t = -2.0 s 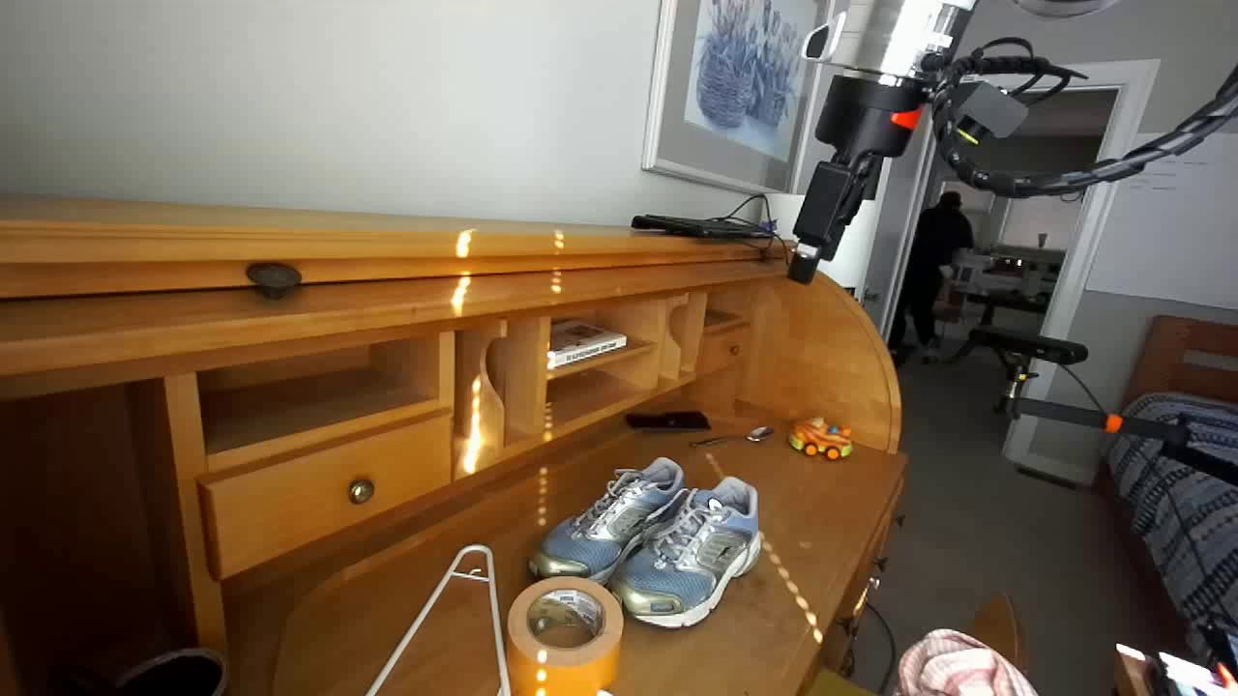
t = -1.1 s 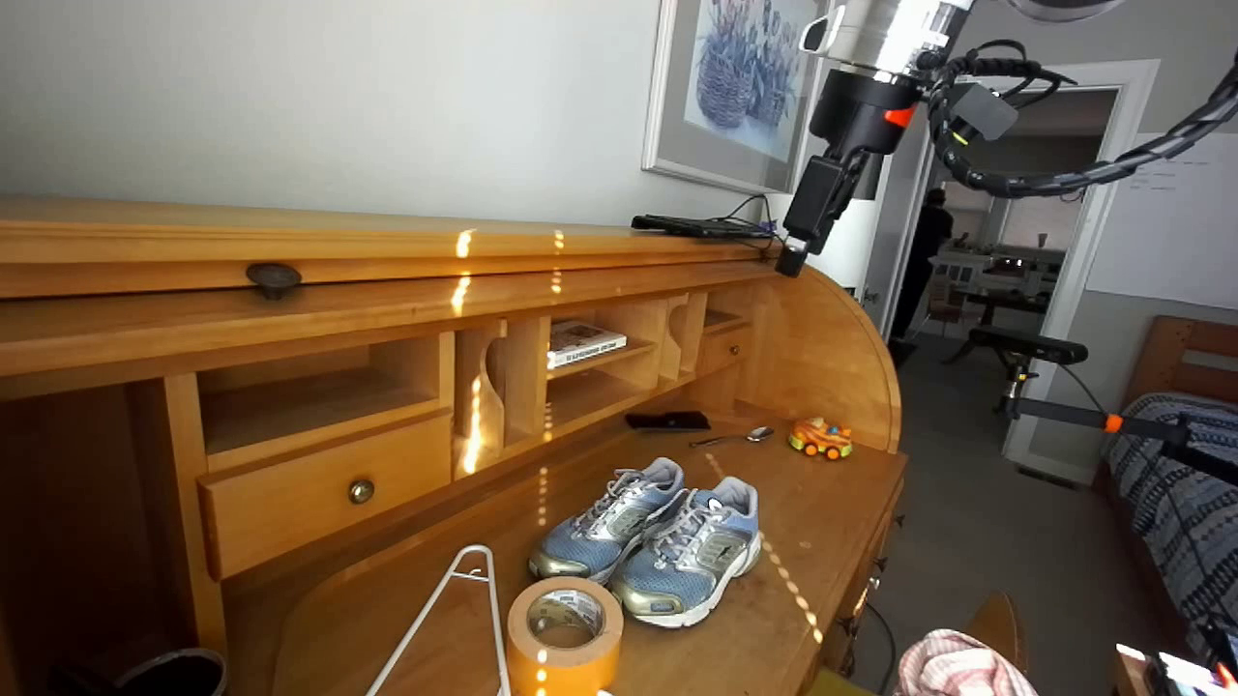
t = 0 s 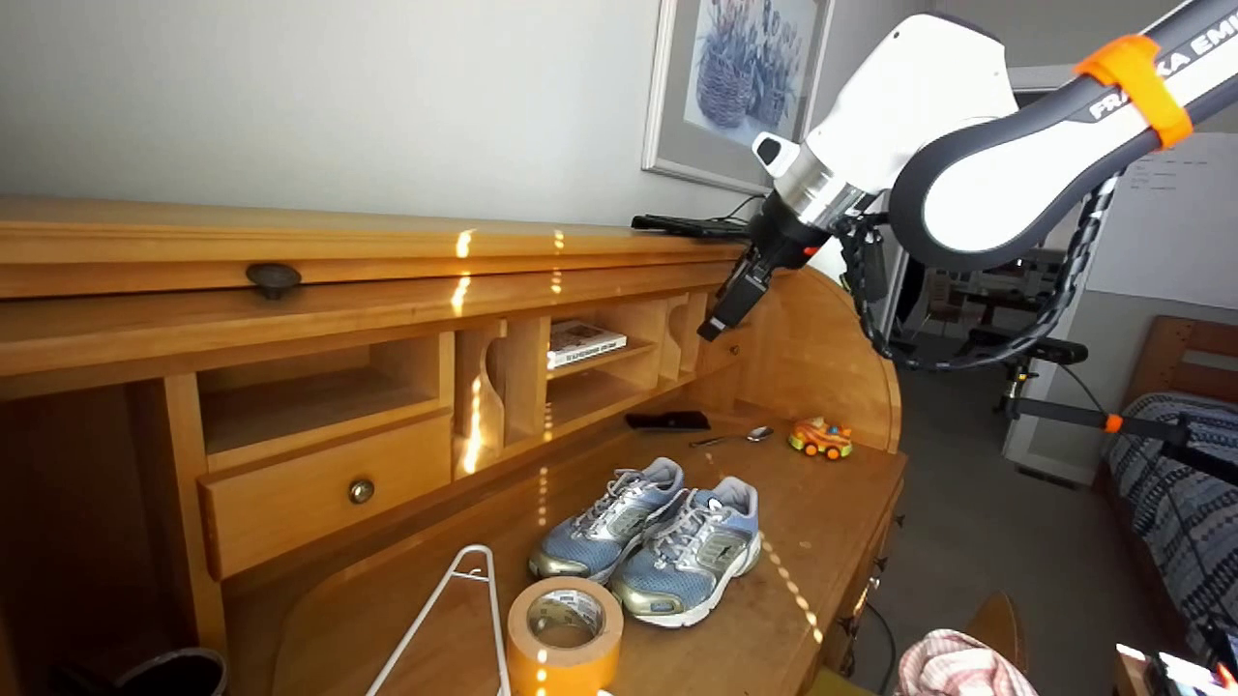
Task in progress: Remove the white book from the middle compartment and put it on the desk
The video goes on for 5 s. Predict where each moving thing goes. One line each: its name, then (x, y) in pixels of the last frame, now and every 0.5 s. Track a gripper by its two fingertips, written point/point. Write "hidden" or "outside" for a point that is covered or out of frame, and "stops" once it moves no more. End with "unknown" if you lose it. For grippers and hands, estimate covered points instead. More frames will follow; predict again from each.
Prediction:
gripper: (720, 301)/(705, 336) (702, 330)/(690, 368) (698, 328)/(686, 367) (665, 332)/(650, 372) (645, 346)/(625, 384) (646, 342)/(621, 374) (626, 350)/(613, 364) (607, 358)/(607, 359) (596, 349)/(596, 349) (589, 340)/(589, 340) (583, 332)/(583, 332)

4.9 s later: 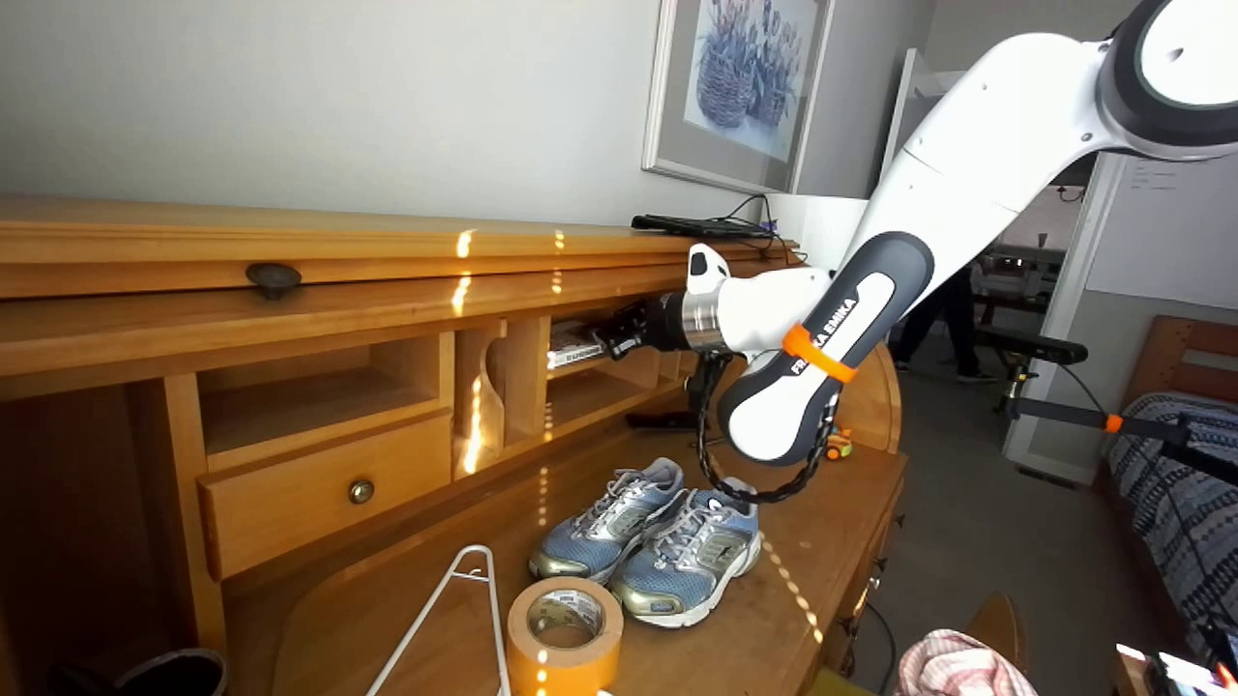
white paperback book: (578, 342) (578, 342) (576, 344) (575, 344) (577, 344) (582, 345) (588, 346) (593, 344) (602, 354) (603, 478) (600, 481)
gripper: (583, 333)/(583, 334) (584, 330)/(583, 330) (588, 332)/(588, 332) (592, 331)/(592, 331) (595, 332)/(595, 333) (599, 335)/(599, 335) (602, 338)/(602, 338) (606, 340)/(606, 340) (619, 359)/(619, 359) (635, 414)/(634, 415) (634, 421)/(633, 421)

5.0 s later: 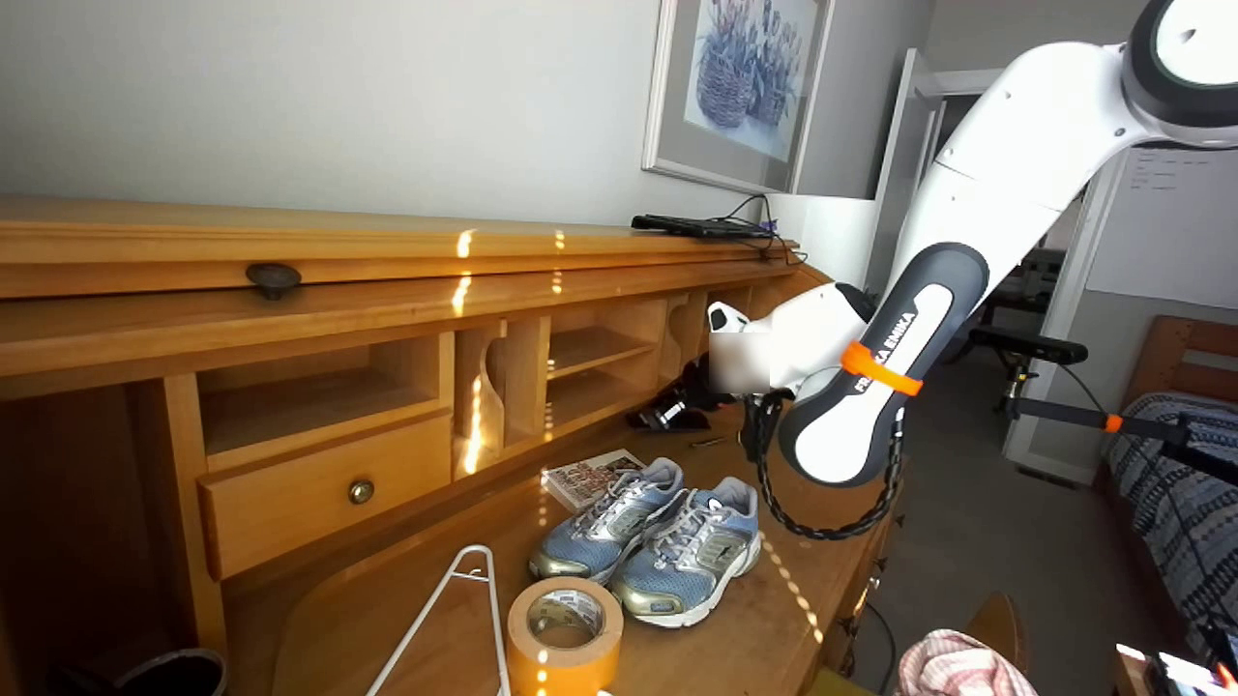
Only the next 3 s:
gripper: (634, 421)/(633, 421) (646, 435)/(638, 446) (672, 420)/(649, 446) (682, 426)/(656, 452) (696, 428)/(669, 452) (715, 414)/(682, 435) (736, 390)/(699, 407)

